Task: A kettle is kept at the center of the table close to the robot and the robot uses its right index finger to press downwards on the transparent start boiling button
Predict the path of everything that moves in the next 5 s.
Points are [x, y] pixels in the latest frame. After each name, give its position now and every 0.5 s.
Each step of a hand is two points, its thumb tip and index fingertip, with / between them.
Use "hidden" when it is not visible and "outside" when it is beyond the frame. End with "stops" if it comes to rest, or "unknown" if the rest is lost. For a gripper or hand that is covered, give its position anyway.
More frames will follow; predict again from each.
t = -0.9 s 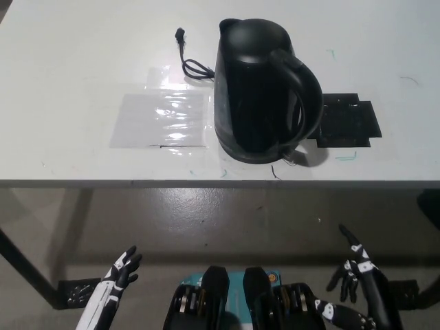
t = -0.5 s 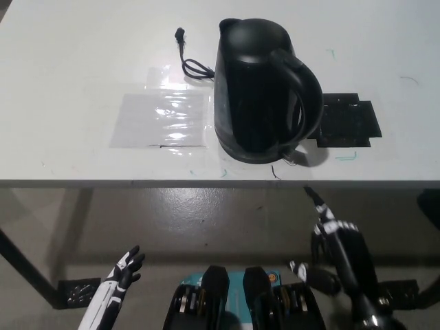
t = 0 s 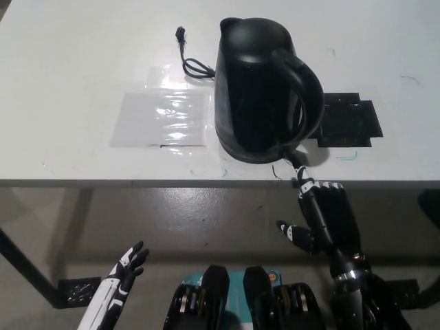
left robot hand: [131, 274]/[142, 243] [132, 274]/[142, 242] [132, 274]/[142, 241] [132, 273]/[142, 241] [132, 271]/[142, 240] [132, 271]/[142, 238] [132, 269]/[142, 236] [133, 267]/[143, 234] stops
right robot hand: [278, 223]/[287, 153] [282, 221]/[287, 151] [283, 215]/[289, 149] [282, 215]/[288, 150] [282, 216]/[286, 150] [285, 220]/[285, 149] [288, 212]/[292, 146] [287, 211]/[295, 147] [283, 215]/[287, 150] [281, 215]/[287, 152] [280, 195]/[310, 138]

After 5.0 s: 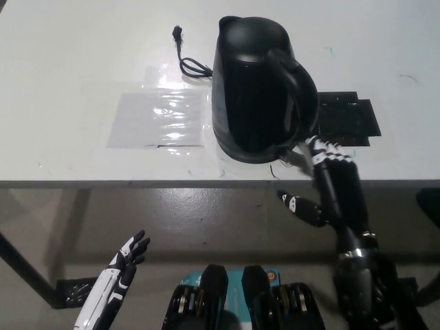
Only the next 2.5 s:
right robot hand: [279, 193]/[308, 138] [288, 219]/[331, 131] [332, 280]/[382, 195] [329, 295]/[375, 215] [326, 305]/[367, 228] [324, 307]/[363, 230]

